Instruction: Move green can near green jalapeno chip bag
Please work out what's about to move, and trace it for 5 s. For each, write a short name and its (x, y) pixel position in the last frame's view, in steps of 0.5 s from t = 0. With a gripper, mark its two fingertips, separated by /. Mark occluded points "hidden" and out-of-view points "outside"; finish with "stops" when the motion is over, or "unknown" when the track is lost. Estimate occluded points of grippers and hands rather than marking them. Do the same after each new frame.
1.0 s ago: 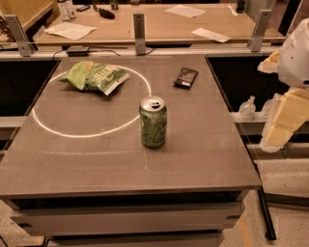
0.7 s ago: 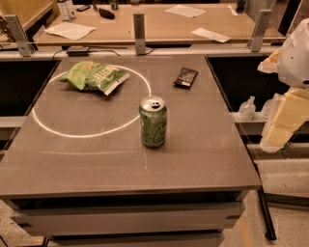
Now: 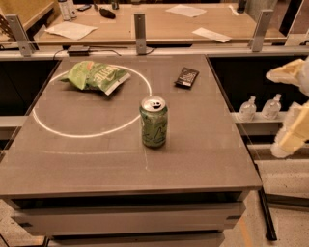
robot gripper: (268, 75)/(277, 152) (273, 83)/(279, 156) (266, 79)/(268, 153) (263, 75)/(266, 151) (251, 82)/(252, 156) (225, 92)/(221, 162) (206, 100)/(197, 165) (194, 102)/(186, 162) (181, 101)/(174, 158) (165, 99)/(159, 155) (149, 102)/(142, 148)

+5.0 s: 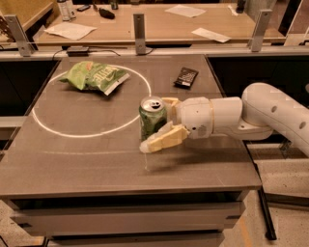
green soda can: (154, 122) (150, 125) (145, 116) (140, 104) (139, 100) (139, 95) (142, 88) (142, 81) (137, 75) (133, 73) (128, 71)
robot gripper: (149, 102)/(142, 148) (143, 106)/(137, 139) (136, 98)/(130, 124) (131, 88)/(124, 110) (129, 84)/(122, 105) (129, 80)/(122, 100) (132, 73)/(124, 92) (132, 67)/(124, 84) (128, 63)/(121, 77) (125, 62)/(118, 74) (121, 59)/(114, 72)

